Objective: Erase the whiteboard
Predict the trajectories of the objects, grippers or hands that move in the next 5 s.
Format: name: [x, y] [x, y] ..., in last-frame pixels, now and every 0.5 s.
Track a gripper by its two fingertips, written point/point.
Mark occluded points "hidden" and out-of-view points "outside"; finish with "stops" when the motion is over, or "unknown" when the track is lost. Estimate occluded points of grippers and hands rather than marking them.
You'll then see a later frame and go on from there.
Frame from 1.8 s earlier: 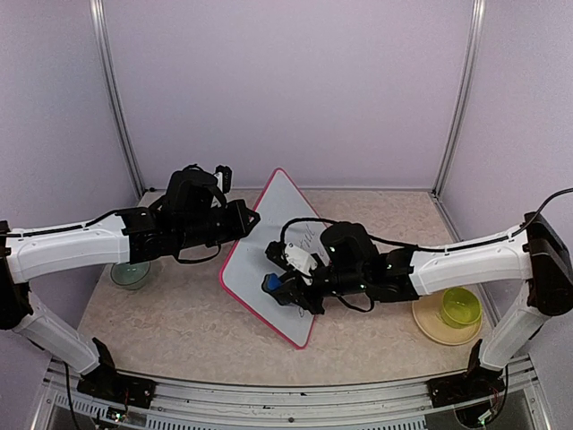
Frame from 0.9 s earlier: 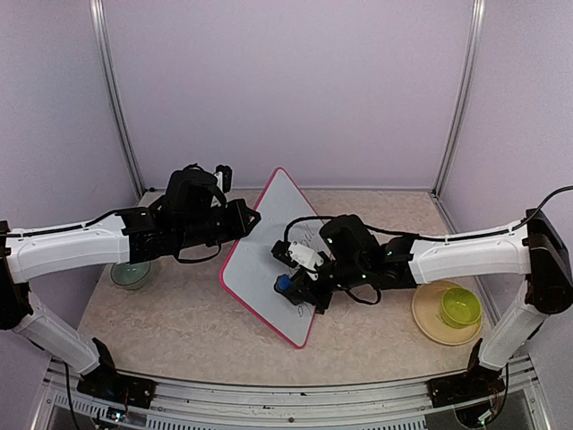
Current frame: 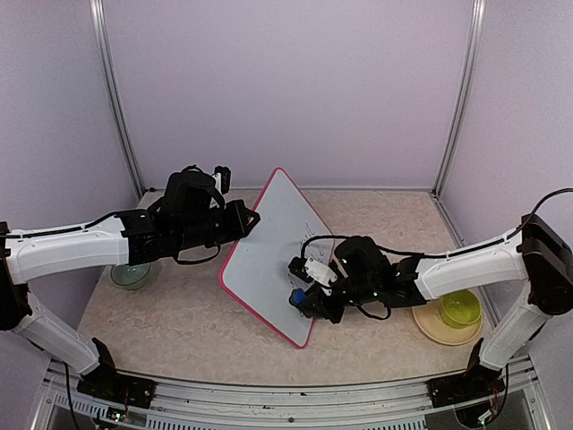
blue eraser: [303, 302] [291, 294] [283, 292] [286, 303] [280, 301] [295, 308] [295, 284] [297, 282] [307, 294] [310, 297] [303, 280]
robot's right gripper: [299, 306]/[303, 299] [279, 281]/[283, 274] [281, 301]/[284, 294] [285, 311]/[288, 303] [273, 304]/[276, 296] [298, 315]/[301, 308] [288, 279]/[292, 272] [296, 289]/[300, 283] [304, 300]/[308, 293] [306, 300]/[310, 294] [292, 270]/[296, 263]

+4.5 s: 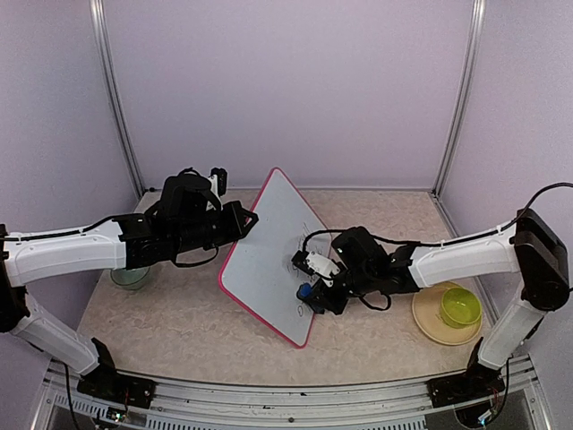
pink-framed whiteboard: [278, 258] [278, 258] [280, 258] [285, 257] [288, 257] [288, 257] [287, 259] [278, 266] [265, 272] stops
blue eraser: [310, 297] [303, 280] [307, 273] [330, 263] [350, 242] [351, 257] [345, 262] [344, 276] [341, 295] [346, 288] [344, 267]
robot's left gripper: [255, 220]/[256, 220] [254, 220]/[255, 220] [254, 221]/[256, 220] [261, 219]/[262, 218] [263, 216]/[268, 214] [261, 215]/[271, 212] [255, 218]/[268, 214] [241, 220]/[262, 213] [237, 216]/[257, 210] [242, 216]/[257, 212] [253, 213]/[256, 213]
robot's right gripper: [306, 300]/[310, 294] [292, 270]/[296, 263] [310, 285]/[314, 280] [324, 259]/[329, 254] [348, 242]/[354, 240] [347, 258]/[353, 256] [340, 264]/[346, 262] [340, 279]/[346, 276] [335, 298]/[342, 295] [344, 288]/[350, 284] [342, 265]/[349, 261]

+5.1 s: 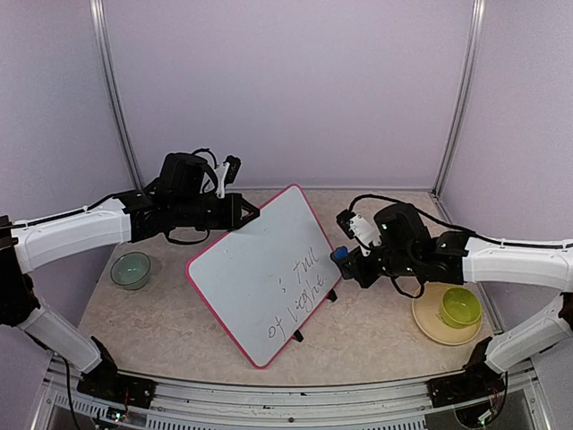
blue eraser: [344, 262] [307, 273] [289, 286] [282, 279] [277, 272] [285, 268] [294, 264] [305, 274] [308, 279] [303, 264] [311, 273]
robot's right gripper: [339, 265]/[345, 260] [302, 276]/[308, 270] [284, 288]/[290, 282] [292, 308]/[297, 302] [272, 274]/[278, 267] [298, 291]/[304, 285] [295, 266]/[301, 261] [300, 278]/[306, 273] [308, 292]/[314, 287] [293, 253]/[299, 248] [309, 278]/[314, 274]

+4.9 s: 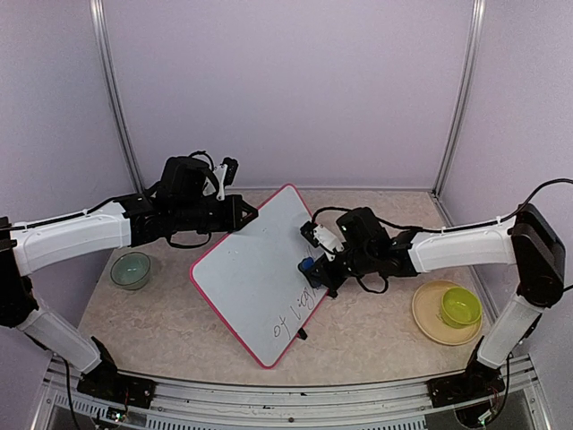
blue eraser: [311, 272] [315, 275] [309, 255] [320, 270] [307, 240] [326, 273] [316, 246] [329, 279] [336, 283] [328, 265] [334, 281]
robot's right gripper: [307, 275]/[312, 271] [314, 283]/[319, 279] [306, 257]/[311, 253] [319, 278]/[324, 274] [303, 240]/[308, 236] [322, 276]/[327, 272] [312, 249]/[318, 245] [324, 282]/[330, 278] [333, 287]/[338, 283] [322, 265]/[328, 261] [329, 284]/[335, 280]

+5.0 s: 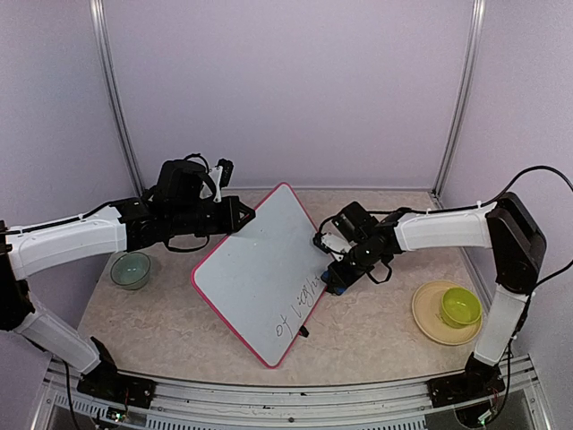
blue eraser: [334, 281] [330, 278] [319, 264] [329, 292] [321, 268] [330, 284] [323, 284] [312, 279] [320, 293] [313, 282] [317, 296]
robot's right gripper: [329, 284]/[335, 280] [325, 279]/[330, 275] [314, 265]/[320, 261] [325, 299]/[330, 294] [314, 266]/[320, 262] [324, 287]/[330, 283] [320, 289]/[326, 285] [304, 279]/[309, 273] [323, 308]/[328, 303] [302, 273]/[307, 268] [316, 308]/[320, 302]

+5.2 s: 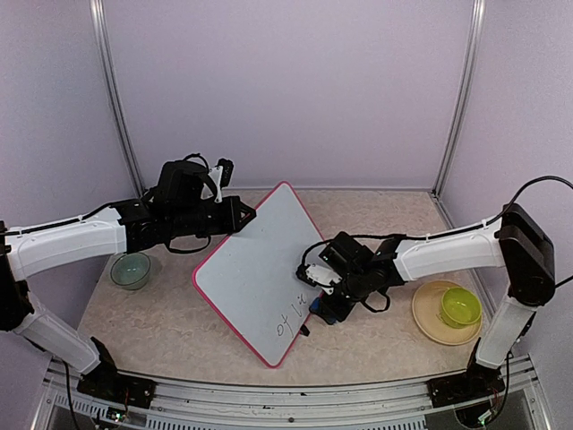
blue eraser: [323, 310] [310, 294] [307, 292] [311, 301] [315, 310] [312, 309] [304, 305] [291, 301] [305, 315] [319, 309] [319, 297]
robot's right gripper: [319, 314]/[324, 308] [295, 284]/[300, 278] [315, 311]/[320, 305] [309, 309]/[314, 302] [302, 303]/[307, 296] [315, 322]/[320, 315] [303, 314]/[307, 307] [286, 305]/[291, 297] [305, 324]/[309, 316] [315, 310]/[320, 303] [317, 297]/[322, 290]

